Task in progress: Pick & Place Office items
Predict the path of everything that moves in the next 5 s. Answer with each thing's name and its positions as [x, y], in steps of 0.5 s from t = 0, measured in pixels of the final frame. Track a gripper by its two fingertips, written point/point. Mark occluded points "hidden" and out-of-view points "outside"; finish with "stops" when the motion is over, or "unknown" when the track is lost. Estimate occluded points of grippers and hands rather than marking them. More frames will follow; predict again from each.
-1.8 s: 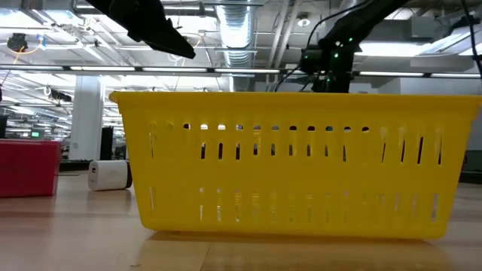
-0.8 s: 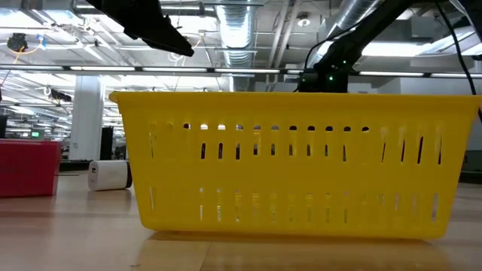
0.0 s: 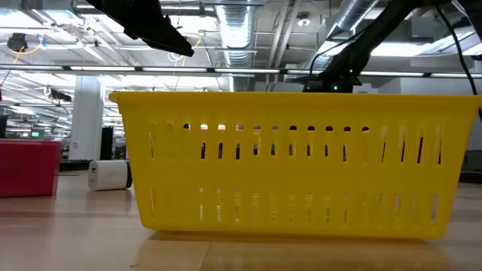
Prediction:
robot's left gripper: [193, 54]/[191, 49] [193, 54]/[191, 49] [189, 60]/[185, 57] [162, 72]/[157, 67] [118, 116]/[112, 111] [122, 139]/[124, 132] [123, 142]/[129, 131] [117, 155]/[125, 148] [110, 165]/[117, 165] [104, 165]/[109, 164] [101, 173]/[106, 174]
robot's right gripper: [327, 158]/[336, 158] [317, 155]/[330, 157] [309, 146]/[322, 148] [305, 109]/[318, 113] [303, 68]/[314, 75] [305, 58]/[316, 66] [306, 58]/[317, 66] [312, 61]/[322, 68] stops

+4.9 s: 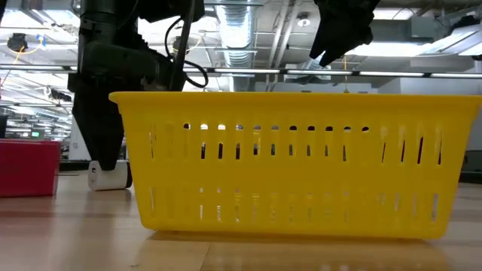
white and black USB charger: [111, 175] [111, 175] [110, 175] [116, 159] [151, 78] [188, 14] hidden hidden hidden hidden hidden
robot's left gripper: [103, 169]/[108, 170] [95, 179]/[100, 180] [96, 183]/[101, 185] [98, 186]/[101, 187] [149, 98]/[148, 84] [189, 31]/[181, 9] outside outside outside outside outside
robot's right gripper: [312, 59]/[321, 66] [313, 59]/[321, 66] [313, 58]/[321, 66] [313, 58]/[321, 66] [307, 44]/[311, 52] outside outside outside outside outside outside

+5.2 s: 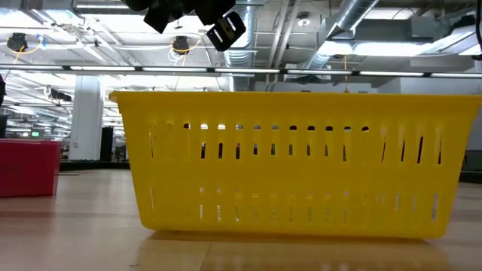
robot's left gripper: outside outside outside [214, 49]/[207, 31] [212, 44]/[203, 26] [211, 41]/[201, 22] [211, 40]/[200, 20] [212, 35]/[200, 14] [212, 33]/[201, 13] [212, 33]/[201, 13] [213, 27]/[202, 8]
robot's right gripper: outside outside outside [270, 6]/[271, 12] [309, 94]/[316, 98] [334, 133]/[342, 134] [339, 140]/[347, 140] [338, 148]/[347, 148] [335, 147]/[344, 148] [326, 143]/[335, 145] [318, 141]/[327, 143]

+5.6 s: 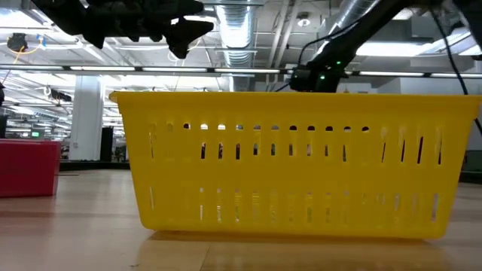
robot's left gripper: [213, 25]/[203, 8] [211, 32]/[200, 15] [211, 30]/[200, 12] [210, 31]/[199, 13] [191, 47]/[180, 30] [171, 72]/[159, 55] [132, 82]/[113, 62] [85, 135]/[71, 128] [73, 136]/[51, 125] [111, 131]/[110, 116] [76, 119]/[81, 108]
robot's right gripper: [307, 147]/[316, 149] [311, 149]/[320, 149] [309, 154]/[319, 155] [303, 150]/[317, 151] [306, 111]/[318, 113] [317, 62]/[326, 66] [362, 26]/[370, 33] [384, 17]/[393, 25] [385, 19]/[394, 25] [386, 21]/[396, 27] [392, 12]/[401, 20]

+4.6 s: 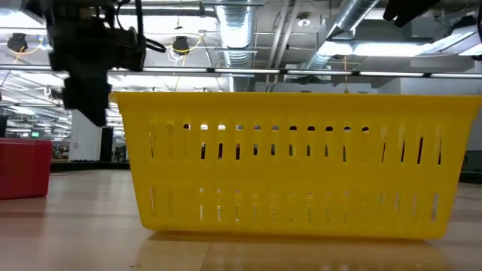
red box: [16, 169] [16, 169] [16, 169] [16, 169] [13, 169] [70, 161] [173, 123] [258, 54] [289, 0] hidden hidden
robot's left gripper: [102, 126]/[103, 109] [62, 126]/[66, 116] [22, 130]/[20, 122] [1, 137]/outside outside [49, 164]/[46, 163] [178, 98]/[183, 92] [268, 55]/[271, 43] outside outside outside
robot's right gripper: [386, 21]/[396, 27] [395, 11]/[403, 19] [400, 9]/[404, 18] [402, 5]/[405, 13] [402, 4]/[406, 13] [402, 4]/[405, 13] [399, 3]/[402, 11] [397, 5]/[400, 12] outside outside outside

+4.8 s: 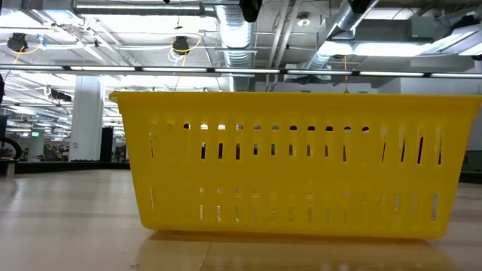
red box: hidden hidden hidden hidden [312, 44] [326, 81] hidden hidden hidden hidden hidden
robot's left gripper: outside outside outside outside [247, 9]/outside [193, 22]/[190, 7] [189, 28]/[182, 10] [158, 56]/[146, 33] [106, 120]/[65, 78] [74, 122]/[37, 52] [87, 119]/[101, 77]
robot's right gripper: outside outside outside outside [312, 45]/[317, 50] [319, 103]/[324, 105] [321, 131]/[327, 132] [319, 136]/[332, 138] [309, 82]/[320, 89] [310, 53]/[320, 62] [309, 51]/[319, 61]

